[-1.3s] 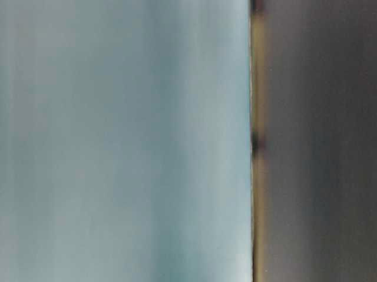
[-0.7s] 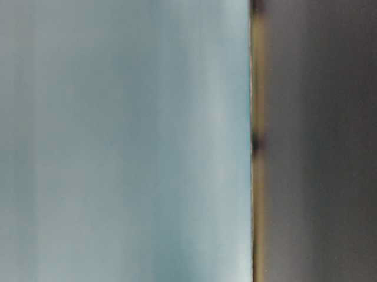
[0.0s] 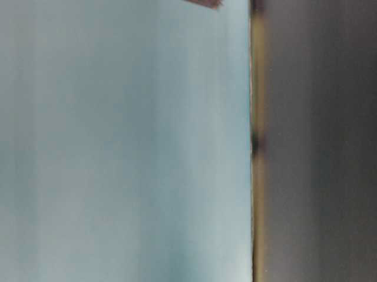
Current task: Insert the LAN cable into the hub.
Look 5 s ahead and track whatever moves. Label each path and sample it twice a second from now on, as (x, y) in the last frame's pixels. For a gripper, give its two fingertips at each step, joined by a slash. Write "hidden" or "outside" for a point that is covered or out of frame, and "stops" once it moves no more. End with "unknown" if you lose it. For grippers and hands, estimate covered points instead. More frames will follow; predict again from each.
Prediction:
grey USB hub: hidden hidden hidden hidden hidden (363, 253) (290, 261) (287, 260) (286, 259) (287, 250) (287, 240)
left gripper: outside (260, 278)/(257, 281) (352, 248)/(360, 254) (360, 250)/(361, 251) (367, 252)/(361, 249) (374, 254)/(361, 247) (299, 271)/(280, 264) (296, 270)/(278, 263) (297, 269)/(277, 261) (298, 255)/(280, 247) (300, 240)/(282, 232)
right gripper: (218, 6)/(223, 1) (261, 30)/(280, 8) (265, 35)/(285, 13) (277, 36)/(298, 14) (289, 38)/(312, 15) (301, 39)/(326, 16) (375, 60)/(376, 19) (376, 67)/(376, 40) (376, 64)/(376, 50) (362, 80)/(360, 69) (346, 97)/(343, 88)

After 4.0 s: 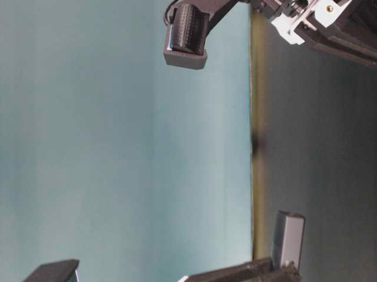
blue LAN cable: hidden hidden hidden (330, 79) (332, 82) (338, 84) (346, 81) (355, 83) (359, 89) (357, 90) (342, 76)
grey USB hub: (286, 259) (287, 249) (287, 240) (288, 230) (291, 229) (300, 227) (307, 223) (315, 220) (313, 217) (309, 214) (306, 214)
left gripper: (297, 269)/(277, 261) (298, 255)/(280, 246) (300, 240)/(282, 232) (301, 226)/(285, 217) (305, 223)/(289, 215) (315, 221)/(297, 212) (324, 215)/(305, 205) (332, 210)/(314, 201) (332, 204)/(314, 195) (329, 198)/(311, 189) (325, 194)/(307, 186)
right gripper: (376, 63)/(376, 50) (361, 80)/(359, 69) (346, 97)/(342, 89) (331, 114)/(325, 108) (331, 121)/(326, 114) (337, 125)/(331, 118) (345, 120)/(339, 114) (356, 120)/(350, 114) (359, 121)/(353, 115) (357, 120)/(351, 114) (343, 113)/(338, 107)

